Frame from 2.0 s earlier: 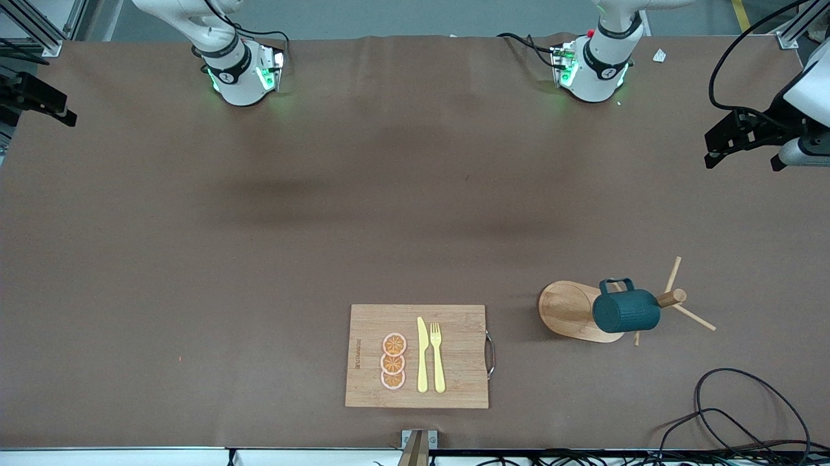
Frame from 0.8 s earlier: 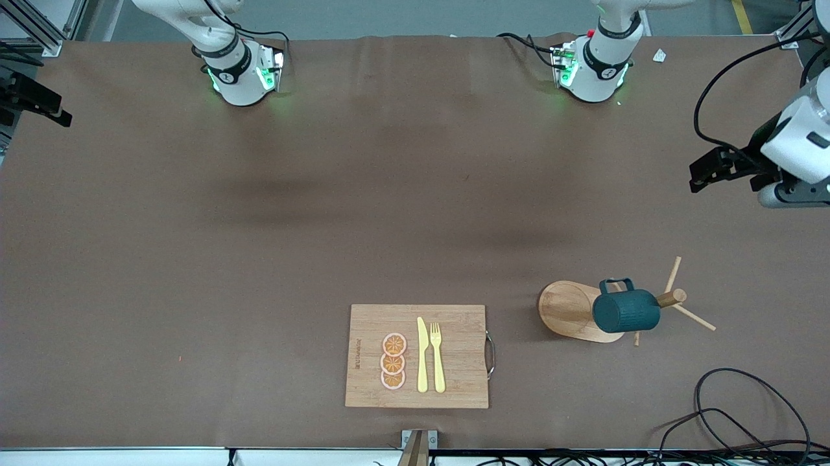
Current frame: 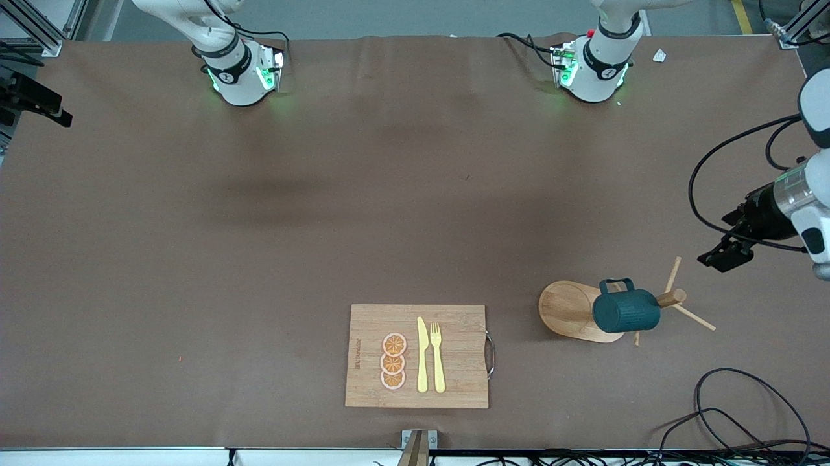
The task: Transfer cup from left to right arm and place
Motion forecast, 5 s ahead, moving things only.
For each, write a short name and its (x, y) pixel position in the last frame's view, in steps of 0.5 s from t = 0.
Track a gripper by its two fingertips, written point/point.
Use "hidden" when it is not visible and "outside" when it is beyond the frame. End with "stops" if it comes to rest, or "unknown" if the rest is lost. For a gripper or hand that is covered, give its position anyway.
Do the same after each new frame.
dark teal cup: (625, 308) (625, 308) (625, 308) (625, 308) (626, 313) (623, 317) (614, 316) (606, 316) (562, 296) (502, 268) (439, 235)
robot's left gripper: (704, 261)/(726, 224) (689, 296)/(695, 253) (667, 318)/(664, 273) (652, 329)/(648, 285) (643, 335)/(638, 292) (635, 340)/(630, 298) (623, 337)/(620, 300) (613, 338)/(610, 300) (576, 322)/(576, 284) (490, 282)/(506, 251) (416, 237)/(445, 216)

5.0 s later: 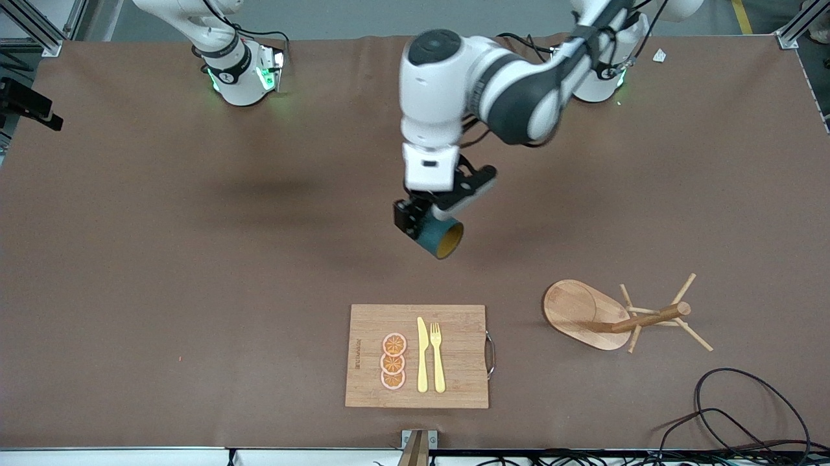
dark teal cup: (437, 234) (383, 196) (373, 195) (378, 206) (385, 208) stops
robot's left gripper: (414, 236)/(443, 215) (360, 194)/(395, 186) (351, 194)/(383, 191) (363, 211)/(393, 209) (371, 212)/(399, 209) (373, 199)/(404, 193) (364, 167)/(397, 156) (376, 167)/(414, 155) (422, 207)/(465, 200) (481, 238)/(530, 236) (546, 235)/(598, 237)
robot's right gripper: (6, 123)/(60, 126) (9, 153)/(61, 157) (34, 191)/(80, 196) (52, 214)/(95, 219) (66, 217)/(108, 226) (107, 217)/(147, 232) (123, 218)/(162, 236) (158, 212)/(189, 240) (234, 195)/(250, 233) (303, 182)/(305, 221) (366, 168)/(360, 203)

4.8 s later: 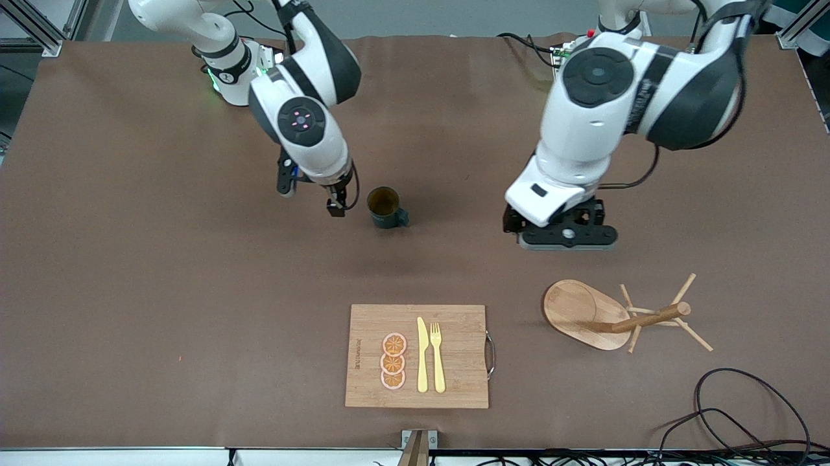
dark teal cup: (386, 208) (386, 208) (386, 208) (386, 208) (386, 208) (392, 208) (387, 207) (364, 214) (340, 227) (297, 238) (241, 234)
robot's left gripper: (520, 239)/(571, 239) (592, 223)/(644, 227) (653, 193)/(708, 201) (696, 150)/(754, 156) (694, 145)/(751, 148) (690, 150)/(747, 155) (706, 162)/(764, 164) (709, 170)/(766, 172) (710, 171)/(768, 174) stops
robot's right gripper: (346, 169)/(344, 206) (381, 166)/(372, 200) (387, 164)/(378, 197) (393, 167)/(384, 198) (395, 174)/(388, 198) (394, 190)/(393, 193) (386, 191)/(386, 193) (358, 196)/(358, 199) (326, 215)/(327, 217) (281, 231)/(283, 232) (217, 235)/(219, 235)

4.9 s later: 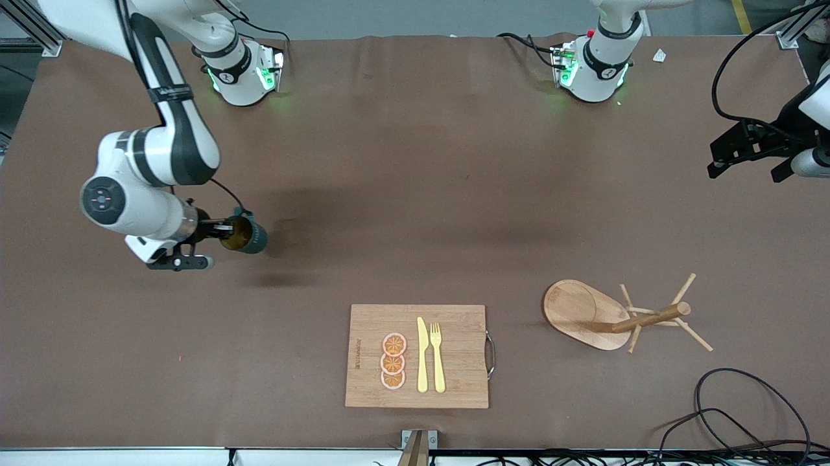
dark teal cup: (244, 234) (214, 236) (183, 237) (174, 238) (183, 237) (191, 236) stops
robot's right gripper: (224, 235)/(226, 235) (173, 239)/(175, 238) (151, 248)/(153, 247) (160, 250)/(161, 248) (181, 249)/(182, 247) (183, 248)/(184, 246) (181, 247)/(182, 245) (181, 248)/(182, 245) (173, 251)/(181, 226) (122, 237)/(148, 207) (87, 229)/(125, 205)

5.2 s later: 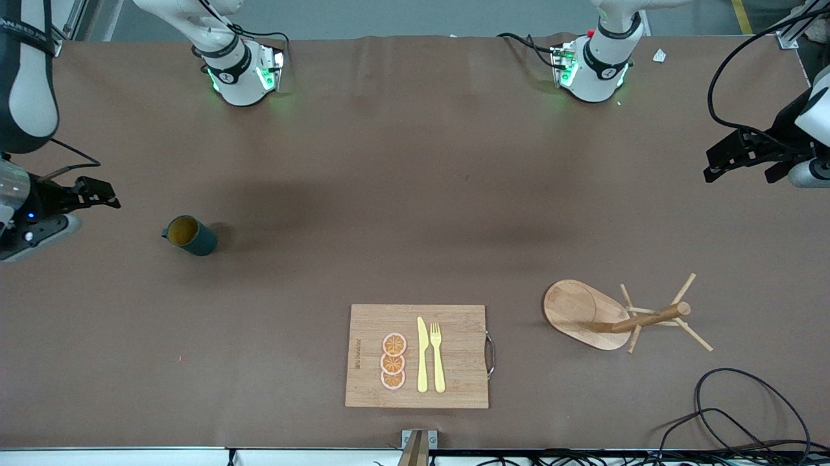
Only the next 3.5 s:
robot's right gripper: (75, 226)/(116, 204) (38, 206)/(88, 198) (22, 187)/(75, 184) (39, 181)/(92, 176) (39, 166)/(93, 164) (26, 146)/(79, 146) (31, 137)/(85, 136) (26, 135)/(81, 134)

